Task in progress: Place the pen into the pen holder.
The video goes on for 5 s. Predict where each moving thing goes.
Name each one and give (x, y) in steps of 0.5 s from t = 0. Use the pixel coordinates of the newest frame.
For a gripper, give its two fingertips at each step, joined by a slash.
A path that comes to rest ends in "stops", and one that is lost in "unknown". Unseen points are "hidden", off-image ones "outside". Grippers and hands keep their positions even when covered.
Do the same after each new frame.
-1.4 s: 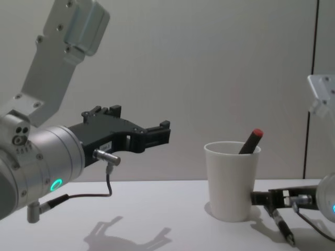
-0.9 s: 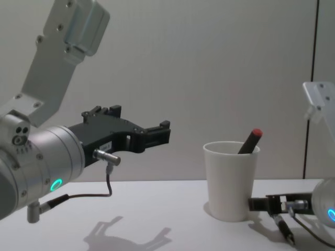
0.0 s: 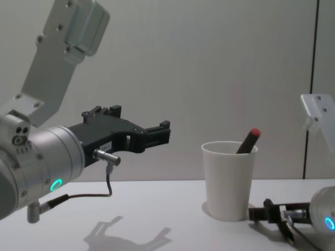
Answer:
right gripper: (250, 214)/(277, 210) (252, 215)/(278, 210) (253, 215)/(279, 211) (256, 214)/(280, 210) (264, 210)/(275, 209) (269, 209)/(273, 208) (270, 209)/(274, 208) (269, 200)/(273, 199) (269, 192)/(278, 189) (280, 172)/(296, 169) (294, 149)/(317, 145)

